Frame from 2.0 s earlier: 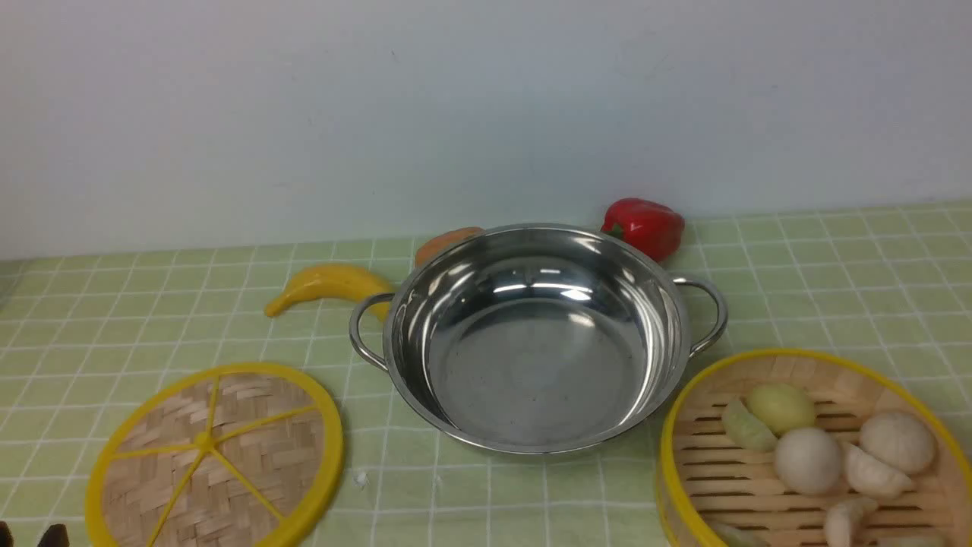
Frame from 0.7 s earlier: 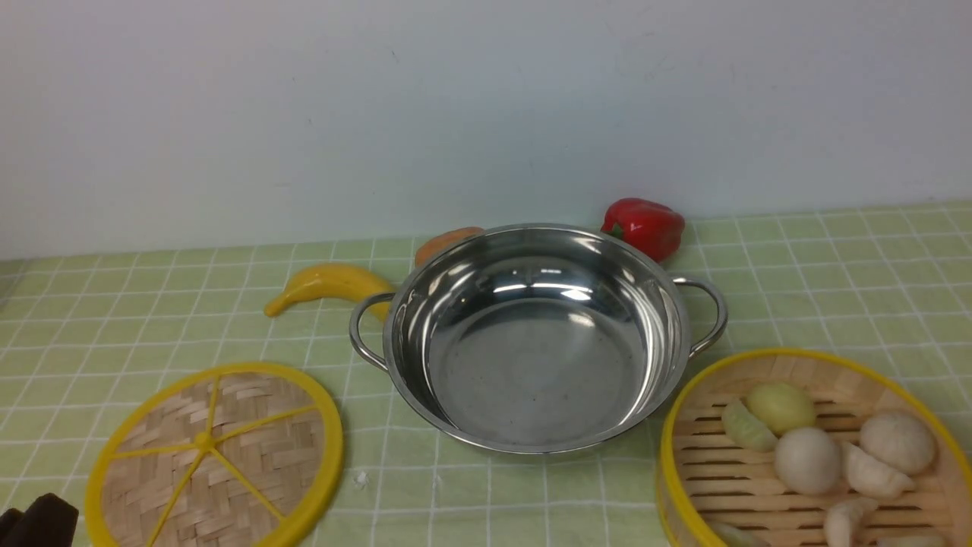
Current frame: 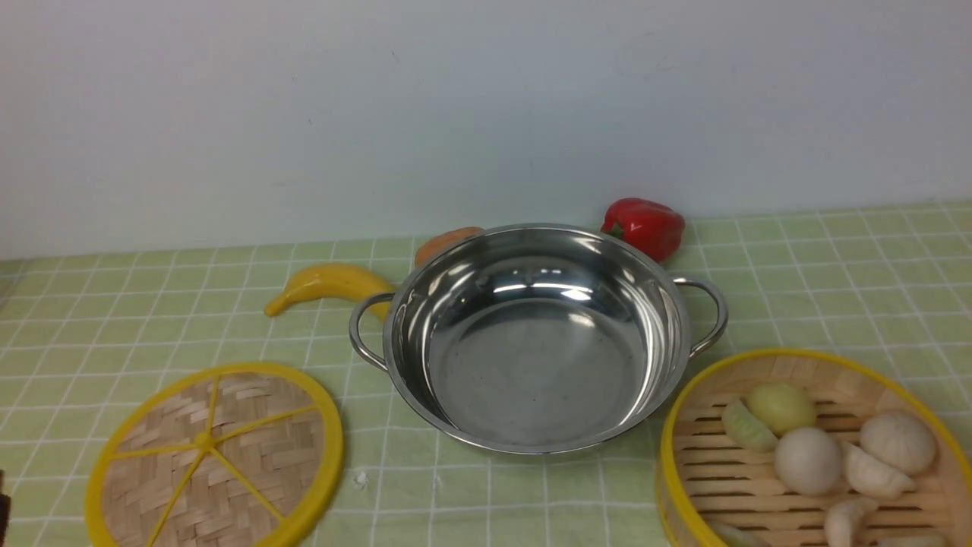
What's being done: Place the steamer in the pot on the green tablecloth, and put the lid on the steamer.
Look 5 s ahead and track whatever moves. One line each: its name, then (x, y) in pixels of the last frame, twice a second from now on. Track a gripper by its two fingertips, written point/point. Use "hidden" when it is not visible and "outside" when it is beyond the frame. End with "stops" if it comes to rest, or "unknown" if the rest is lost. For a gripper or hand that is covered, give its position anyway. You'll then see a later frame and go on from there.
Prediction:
bamboo steamer with dumplings: (822, 476) (822, 476) (822, 476) (822, 476) (822, 476) (837, 500) (827, 382) (632, 272) (542, 325) (532, 340) (532, 340)
robot's left gripper: outside outside outside/(44, 366) (93, 538)/(133, 537) (104, 540)/(144, 537) (104, 540)/(144, 537) (104, 539)/(144, 536) (104, 539)/(144, 536) (104, 537)/(145, 534) (122, 459)/(160, 456) (179, 408)/(211, 406)
robot's right gripper: outside outside outside outside (961, 479)/outside (951, 518)/(970, 521) outside (741, 218)/(749, 217) (635, 292)/(641, 290) (618, 310)/(637, 306) (613, 167)/(666, 156)

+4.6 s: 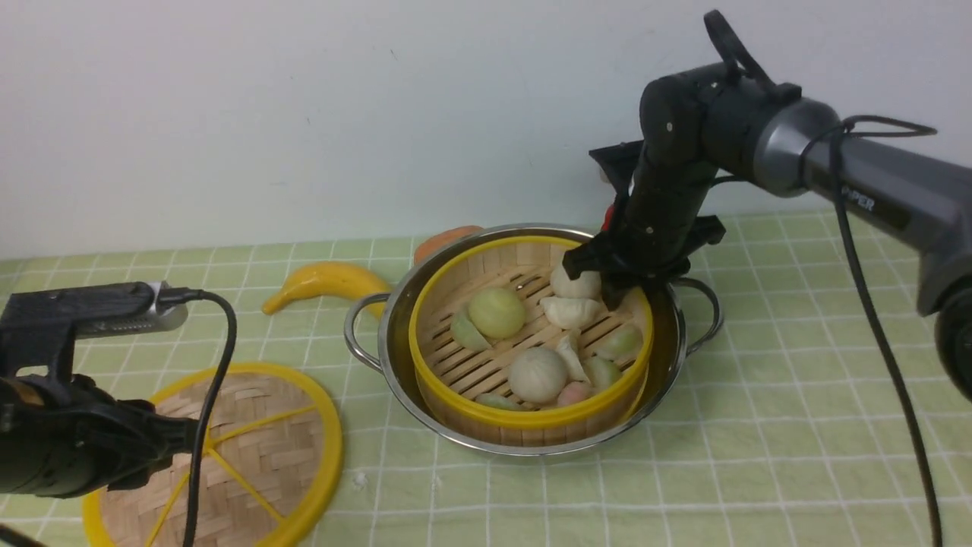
yellow-rimmed woven lid: (214, 462) (214, 462) (214, 462) (207, 346) (384, 285) (511, 302) (522, 310) (534, 319) (535, 323) stops
robot's left gripper: (130, 453)/(167, 450) (187, 409)/(219, 407) (202, 444)/(222, 442) (108, 353)/(127, 354) (445, 234)/(461, 240) (514, 283)/(528, 289) (520, 277)/(534, 283) (532, 279)/(546, 284) stops
robot's right gripper: (611, 303)/(639, 297) (627, 108)/(684, 97) outside outside outside outside stops

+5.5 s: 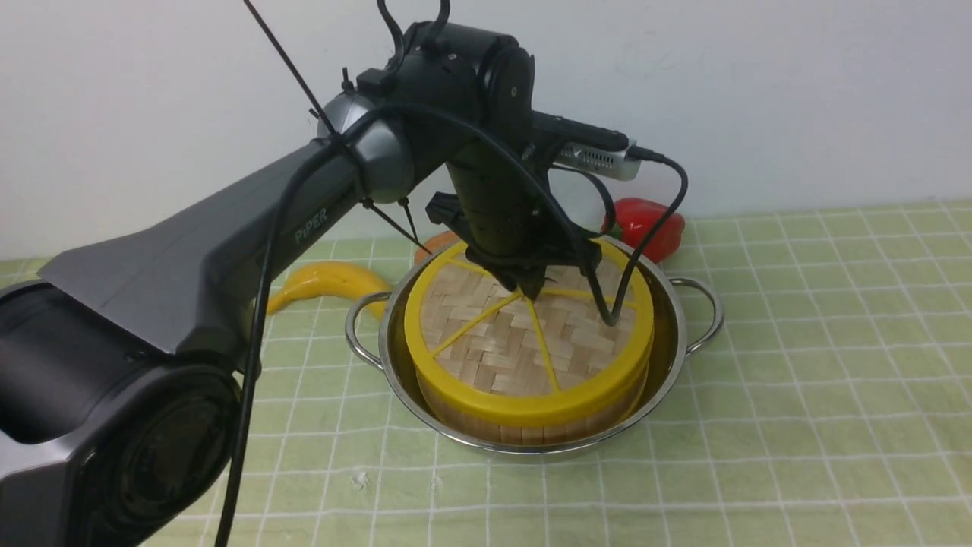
robot's left gripper: (521, 280)/(535, 286) (520, 277)/(535, 282) (525, 281)/(540, 286) (526, 285)/(540, 290) (501, 269)/(551, 289) (434, 121)/(481, 142) (319, 320)/(319, 320) (227, 383)/(232, 386) (101, 394)/(114, 399) (10, 533)/(31, 531) (6, 533)/(32, 531)

